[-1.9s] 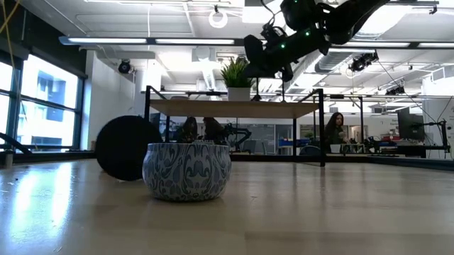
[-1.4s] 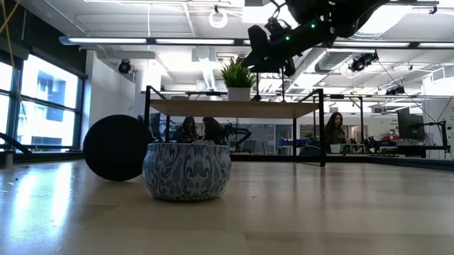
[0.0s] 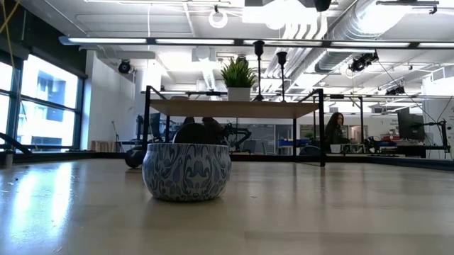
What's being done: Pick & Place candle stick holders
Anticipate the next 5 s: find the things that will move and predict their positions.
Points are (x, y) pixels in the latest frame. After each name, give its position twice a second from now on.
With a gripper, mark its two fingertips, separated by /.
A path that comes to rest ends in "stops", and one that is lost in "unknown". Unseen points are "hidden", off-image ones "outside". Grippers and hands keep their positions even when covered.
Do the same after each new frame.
black candlestick holder: (171, 149) (152, 149) (133, 149) (124, 148) (151, 149) (167, 149) (167, 149) (148, 148) (132, 148) (134, 148) (157, 149)
robot's right gripper: outside outside outside outside outside outside outside outside/(383, 24) outside/(376, 41) (395, 4)/(403, 58) (400, 41)/(429, 88)

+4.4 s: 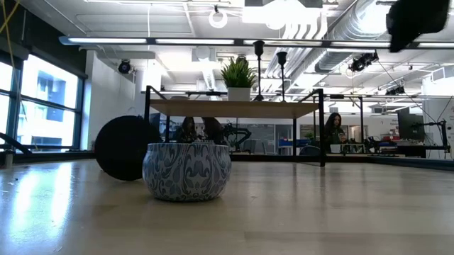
black candlestick holder: (128, 148) (153, 149) (167, 149) (163, 149) (143, 148) (131, 148) (144, 148) (165, 149) (165, 149) (152, 149) (134, 148)
robot's right gripper: outside/(395, 50) (397, 44)/(422, 86) (435, 37)/outside outside outside outside outside outside outside outside (453, 165)/outside

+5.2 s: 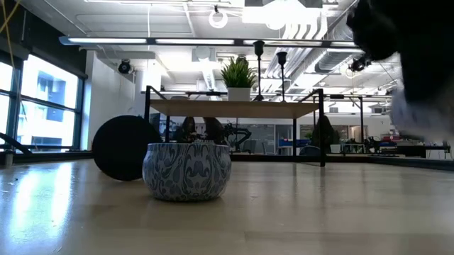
black candlestick holder: (126, 148) (143, 149) (163, 149) (162, 149) (160, 149) (155, 149) (151, 149) (151, 149) (162, 149) (159, 149) (146, 148)
small patterned ceramic pot: (427, 110) (312, 1) hidden hidden hidden hidden hidden hidden hidden hidden hidden
robot's right gripper: (408, 106)/(453, 140) outside/(317, 16) outside outside outside outside outside outside outside outside outside

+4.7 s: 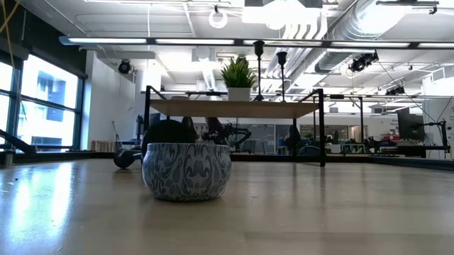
black candlestick holder: (155, 149) (140, 148) (135, 148) (153, 149) (163, 149) (158, 149) (142, 149) (135, 148) (148, 149) (158, 149) (157, 149)

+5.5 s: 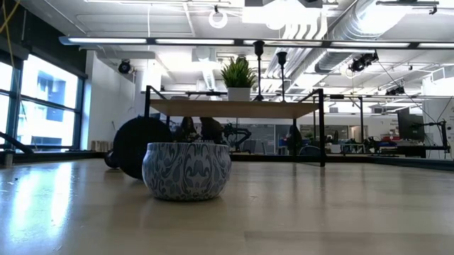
black candlestick holder: (139, 148) (135, 148) (150, 149) (160, 149) (154, 149) (144, 148) (138, 148) (151, 149) (160, 149) (150, 149) (138, 148)

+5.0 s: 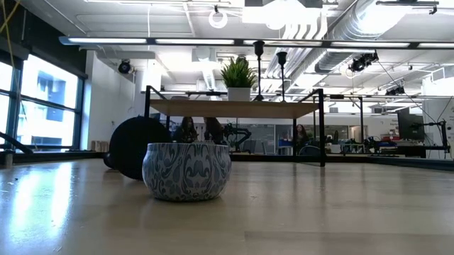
black candlestick holder: (138, 148) (136, 148) (146, 149) (158, 149) (151, 149) (143, 149) (140, 148) (150, 149) (157, 149) (153, 149) (147, 149)
small patterned ceramic pot: hidden hidden (177, 6) (196, 35) (194, 52) (192, 70) (198, 85) (204, 93) (210, 93) stops
robot's left gripper: outside outside (171, 8)/(189, 12) (190, 38)/(210, 38) (182, 58)/(204, 55) (184, 70)/(207, 70) (190, 84)/(212, 85) (196, 97)/(218, 98) (204, 94)/(228, 95) (205, 76)/(230, 80) (214, 11)/(234, 29)

